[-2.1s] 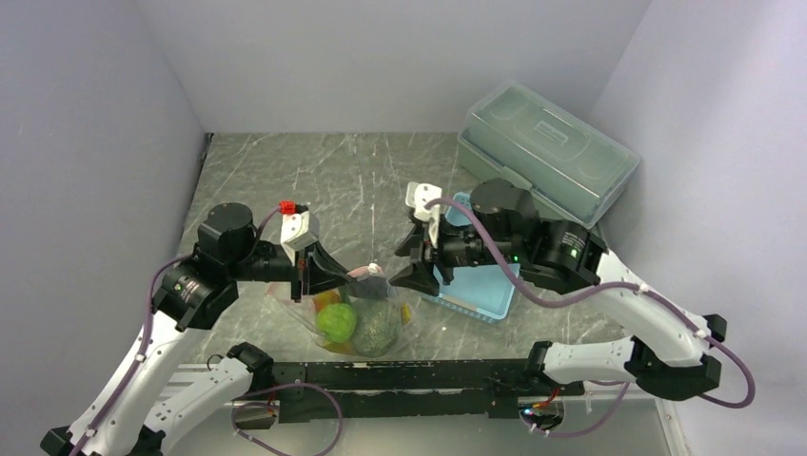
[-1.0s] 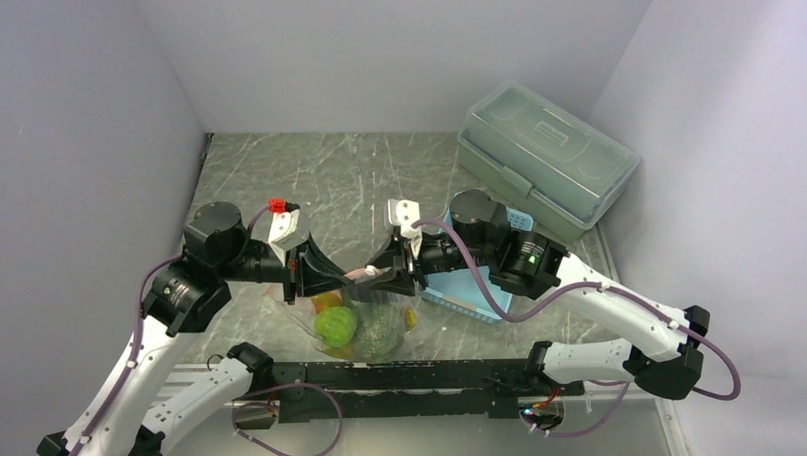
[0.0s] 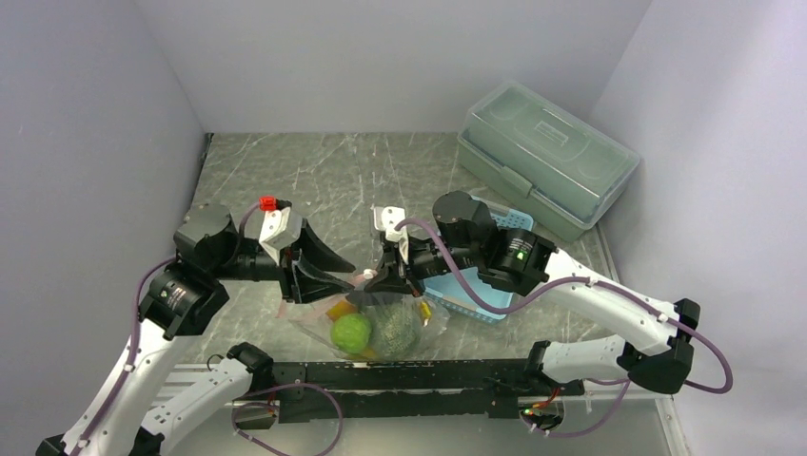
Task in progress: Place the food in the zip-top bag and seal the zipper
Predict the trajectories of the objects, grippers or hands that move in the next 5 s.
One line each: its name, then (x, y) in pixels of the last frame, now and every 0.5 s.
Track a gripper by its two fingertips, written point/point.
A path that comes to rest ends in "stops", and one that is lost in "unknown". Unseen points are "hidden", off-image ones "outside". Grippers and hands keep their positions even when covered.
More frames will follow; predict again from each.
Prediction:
clear zip-top bag of toy food: (368, 319) (363, 315) (363, 315) (368, 312) (373, 308) (382, 304) (398, 292) (413, 280) (424, 264) (432, 256) (432, 254)
robot's left gripper: (355, 268)/(354, 285) (363, 255)/(363, 275) (366, 260)/(365, 273) (365, 267)/(365, 270) (364, 268)/(364, 268) (362, 268)/(362, 268) (359, 266)/(359, 266) (358, 265)/(358, 265) (356, 264)/(356, 264) (348, 262)/(348, 262) (340, 251)/(345, 262)
robot's right gripper: (365, 289)/(365, 289) (362, 286)/(362, 286) (360, 285)/(360, 285) (360, 283)/(360, 283) (362, 279)/(362, 279) (377, 271)/(377, 271) (397, 253)/(397, 253) (418, 229)/(418, 229) (445, 209)/(445, 209) (463, 200)/(463, 200) (456, 201)/(456, 201)

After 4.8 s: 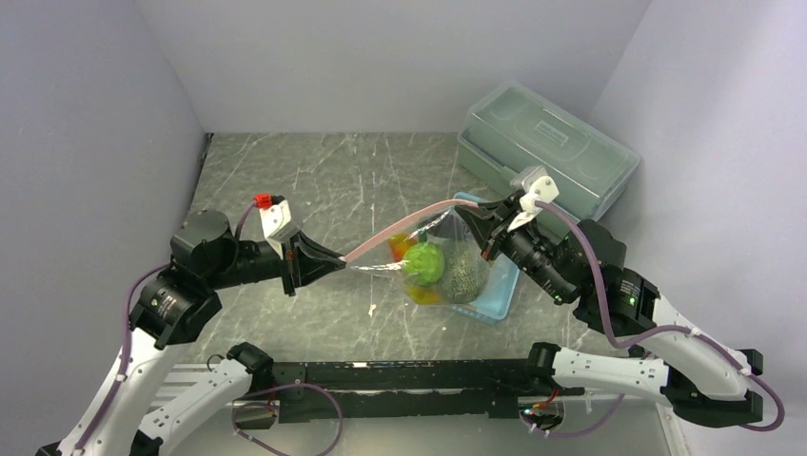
clear zip-top bag of toy food: (430, 256) (430, 254) (408, 263) (397, 271) (390, 277) (389, 278) (389, 275) (371, 259) (343, 223) (318, 195) (330, 195)
robot's left gripper: (344, 259)/(345, 260) (320, 212)/(345, 248) (332, 187)/(354, 230) (358, 206)/(366, 253) (362, 218)/(368, 261) (366, 242)/(367, 259) (366, 253)/(366, 253) (357, 236)/(357, 236) (331, 202)/(331, 202) (306, 163)/(306, 163) (325, 170)/(325, 170)
robot's right gripper: (459, 202)/(459, 202) (442, 204)/(442, 204) (419, 222)/(419, 222) (400, 236)/(400, 236) (395, 236)/(395, 236) (395, 236)/(395, 236) (396, 233)/(396, 233) (407, 223)/(418, 208) (431, 227)/(450, 208) (430, 238)/(450, 218) (437, 242)/(458, 220)

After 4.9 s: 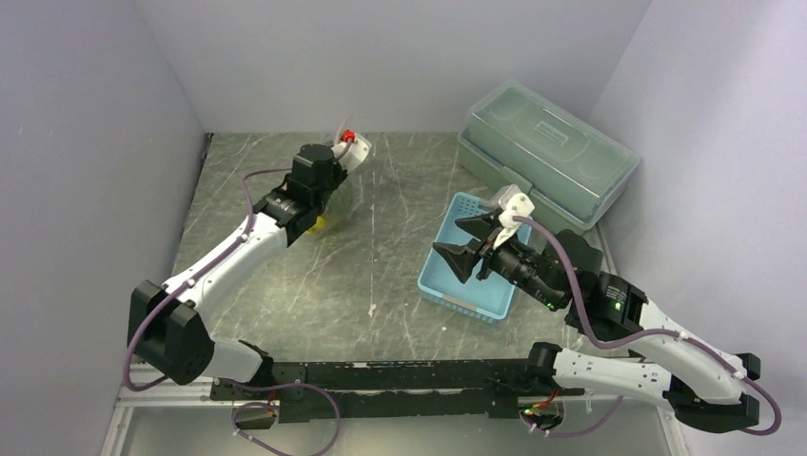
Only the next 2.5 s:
clear zip-top bag of toy food: (330, 195) hidden (345, 227) (360, 247) (366, 256) (366, 256)
robot's left gripper: (322, 166)/(322, 166) (357, 195)/(357, 195) (368, 225)/(372, 228) (376, 241)/(386, 249) (354, 225)/(385, 248) (315, 222)/(351, 239)
robot's right gripper: (435, 242)/(455, 220) (443, 246)/(465, 224) (436, 249)/(462, 224) (425, 249)/(455, 226) (428, 240)/(463, 221) (448, 228)/(484, 218)

